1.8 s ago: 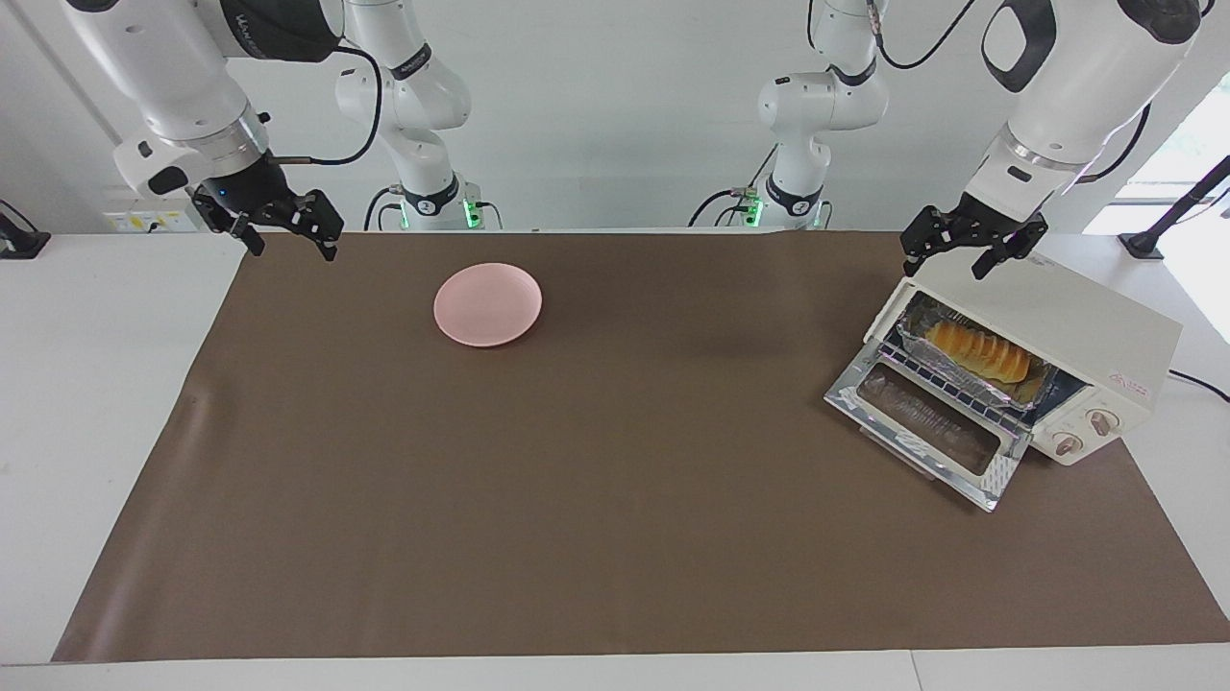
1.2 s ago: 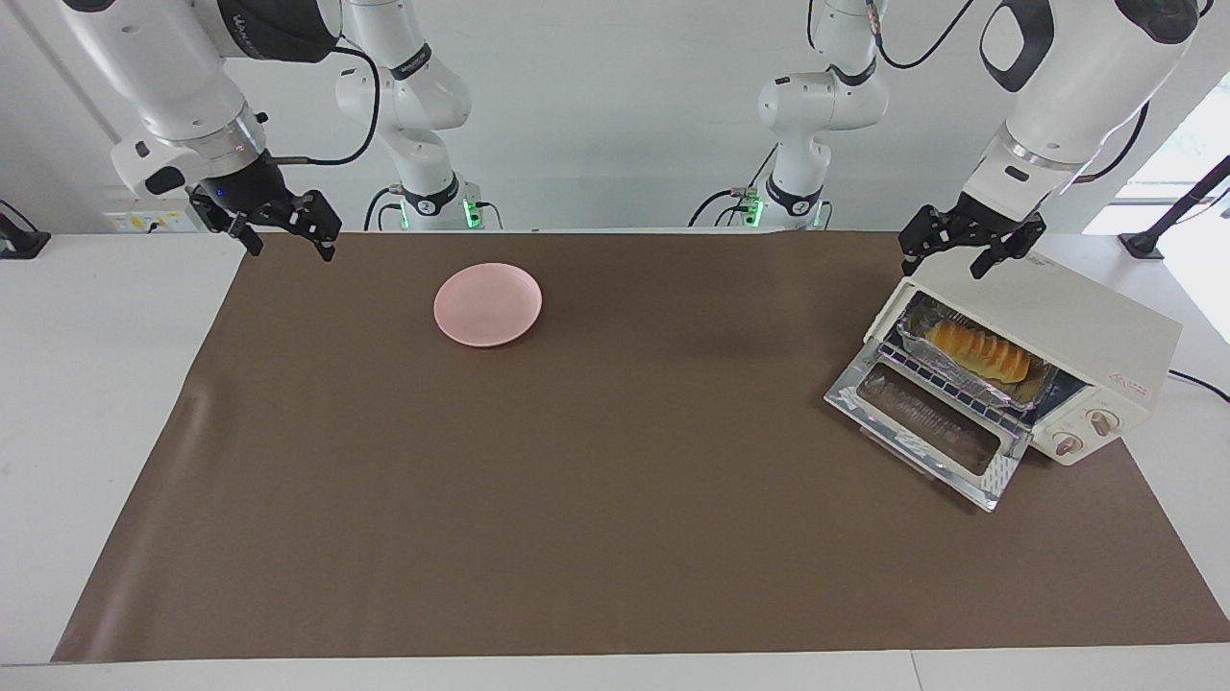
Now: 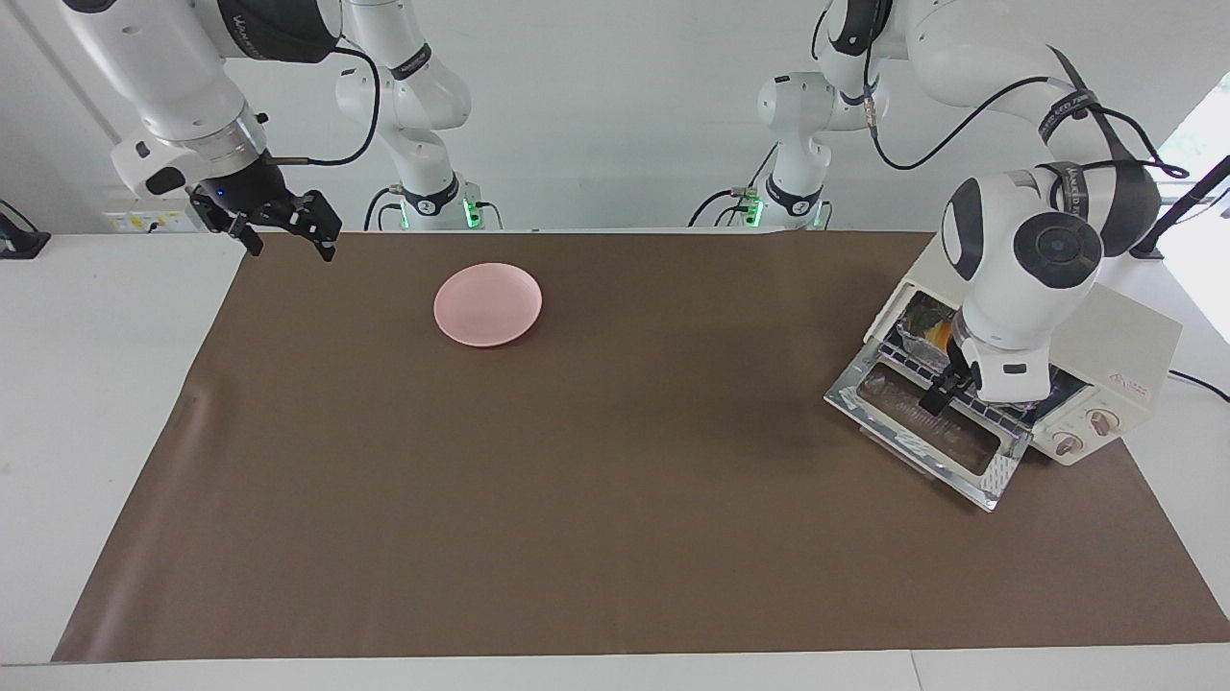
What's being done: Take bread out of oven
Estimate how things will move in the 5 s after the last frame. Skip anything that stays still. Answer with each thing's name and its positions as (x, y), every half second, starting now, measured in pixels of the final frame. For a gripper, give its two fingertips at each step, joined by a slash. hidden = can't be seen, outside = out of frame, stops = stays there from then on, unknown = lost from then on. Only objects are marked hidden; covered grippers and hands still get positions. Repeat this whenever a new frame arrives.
foil tray: (972, 353) (972, 353) (972, 353) (972, 353) (969, 355) (941, 387) (843, 407) (747, 403) (699, 400) (675, 401) (675, 401)
yellow ridged bread: (978, 351) (978, 351) (978, 351) hidden (972, 355) (948, 393) (844, 418) (744, 415) (697, 412) (675, 413) (675, 413)
robot's left gripper: (937, 407)/(976, 365) (939, 417)/(969, 374) (940, 414)/(969, 373) (936, 415)/(963, 373) (937, 406)/(951, 385) (921, 412)/(922, 411) (803, 432)/(804, 432) (690, 410)/(692, 410) (642, 405)/(643, 405) (625, 408)/(641, 408) (608, 400)/(663, 399)

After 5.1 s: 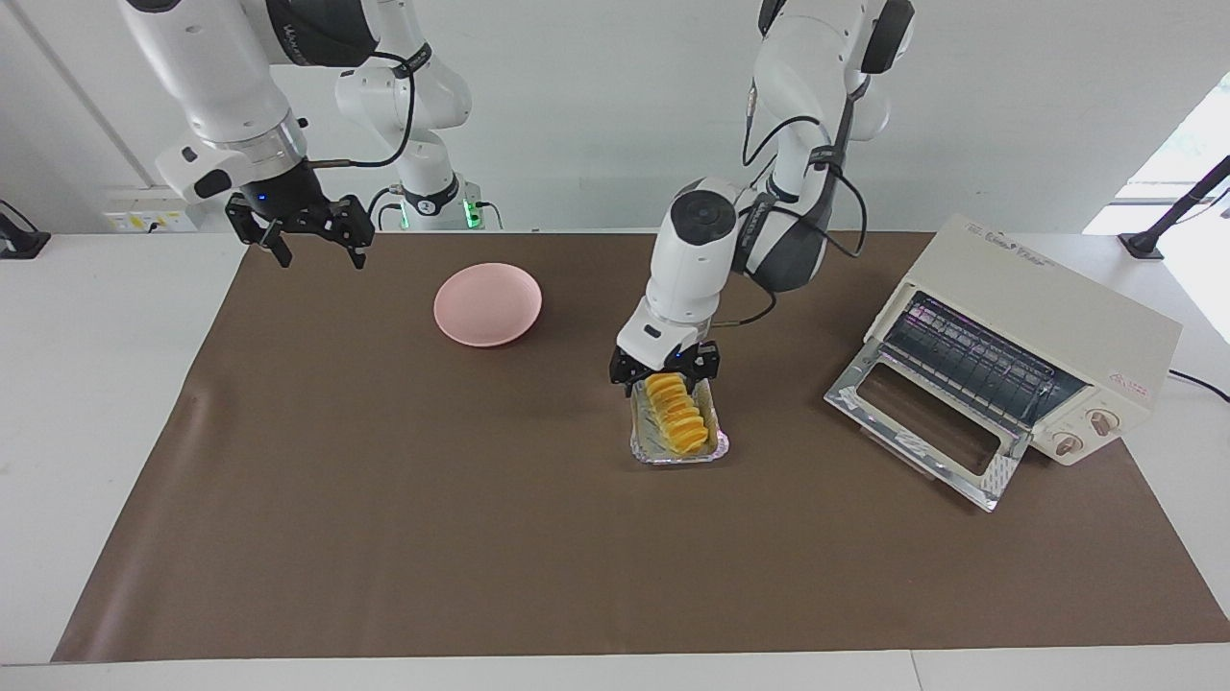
foil tray: (675, 401) (675, 401) (675, 401) (675, 401) (675, 401) (670, 400) (665, 404) (594, 427) (480, 443) (464, 431) (462, 428)
yellow ridged bread: (675, 413) (675, 413) (675, 413) (675, 413) (675, 413) (671, 412) (667, 415) (596, 439) (488, 454) (473, 441) (473, 440)
robot's left gripper: (633, 393)/(689, 390) (811, 354)/(868, 342) (877, 282)/(937, 269) (879, 260)/(937, 247) (890, 265)/(948, 254) (889, 266)/(948, 256) (893, 263)/(954, 257) (895, 263)/(955, 257) (895, 263)/(956, 257) (903, 275)/(964, 269) (902, 278)/(965, 273)
robot's right gripper: (291, 262)/(360, 264) (450, 307)/(514, 296) (555, 365)/(613, 359) (587, 401)/(641, 403) (590, 403)/(639, 407) (607, 399)/(635, 401) (627, 396)/(628, 397) (575, 421)/(575, 421) (433, 438)/(434, 438) (428, 424)/(429, 424) (412, 422)/(437, 421)

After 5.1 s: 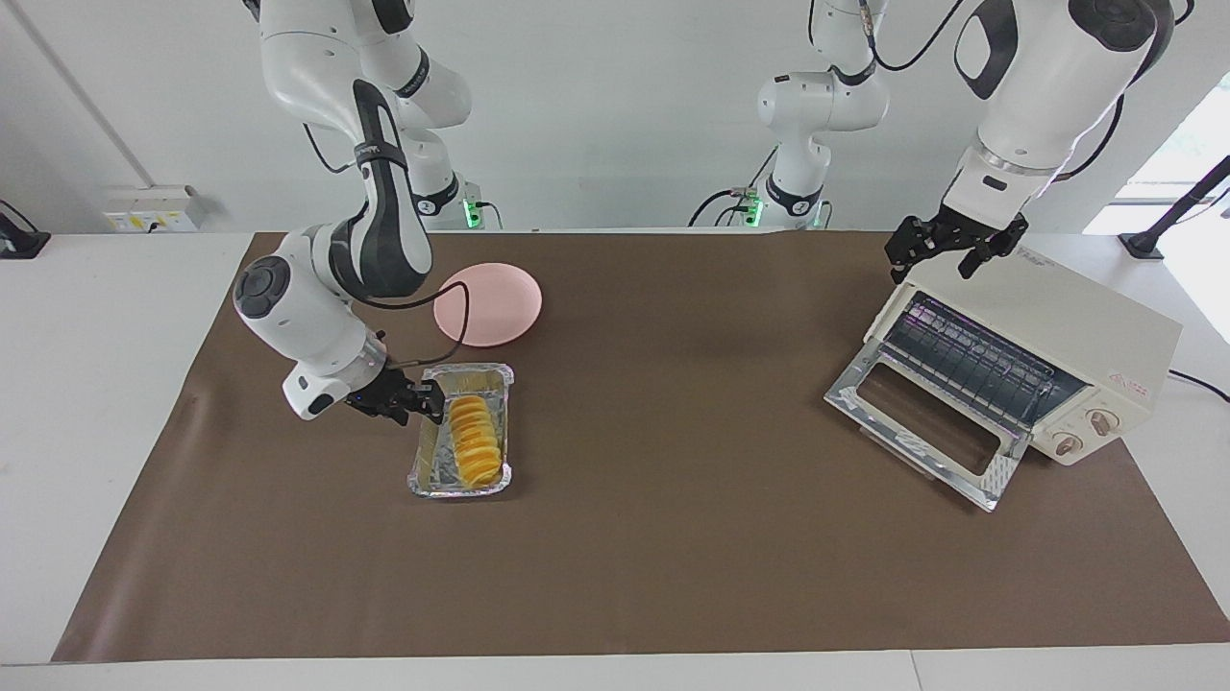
yellow ridged bread: (473, 440) (473, 440) (473, 440) (473, 442) (474, 444) (469, 428) (457, 360) (470, 302) (481, 297) stops
robot's right gripper: (405, 421)/(437, 420) (424, 423)/(482, 412) (437, 438)/(491, 428) (450, 437)/(486, 431) (459, 439)/(480, 436) (461, 420)/(466, 419) (450, 344)/(454, 344) (472, 275)/(476, 274) (478, 284)/(482, 284) (484, 298)/(487, 298) (474, 299)/(501, 299)

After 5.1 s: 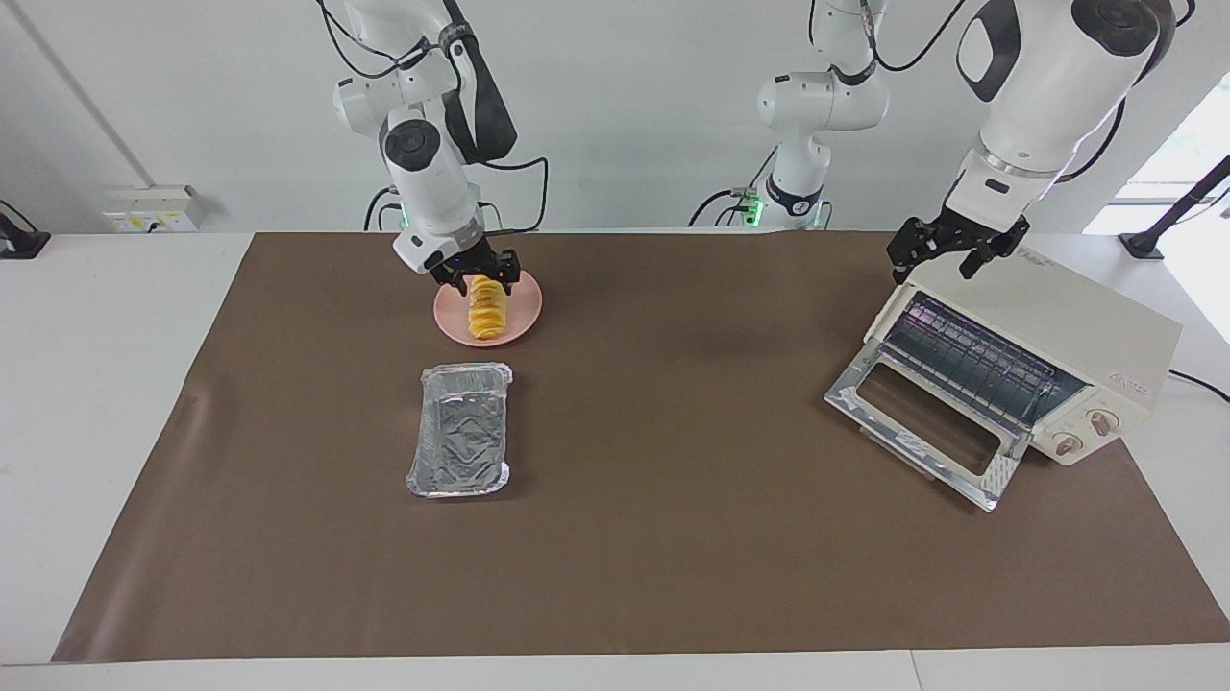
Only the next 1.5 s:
robot's right gripper: (467, 294)/(506, 293) (393, 263)/(451, 261) (307, 236)/(373, 234) (281, 244)/(350, 242)

